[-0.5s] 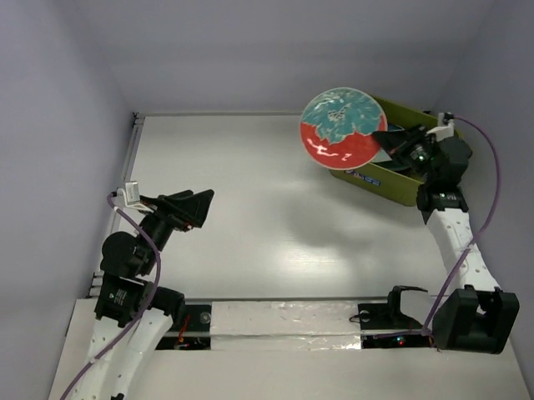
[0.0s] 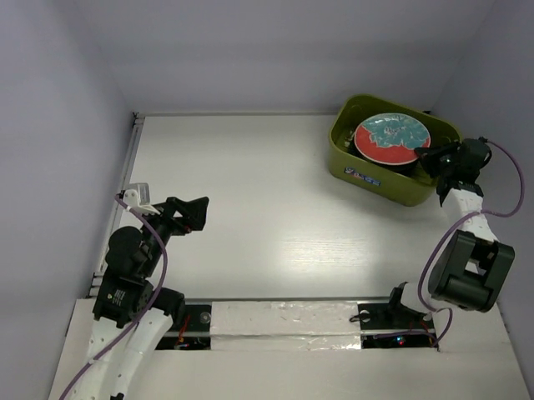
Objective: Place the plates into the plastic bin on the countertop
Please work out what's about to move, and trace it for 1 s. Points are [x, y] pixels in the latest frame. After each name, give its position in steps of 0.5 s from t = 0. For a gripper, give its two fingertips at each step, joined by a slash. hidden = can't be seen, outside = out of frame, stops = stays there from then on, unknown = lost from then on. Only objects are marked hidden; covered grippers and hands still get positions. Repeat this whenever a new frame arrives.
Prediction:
red and teal floral plate: [392, 138] [403, 142] [403, 143]
robot's right gripper: [417, 148]/[417, 148] [427, 150]/[428, 153] [441, 134]/[449, 157]

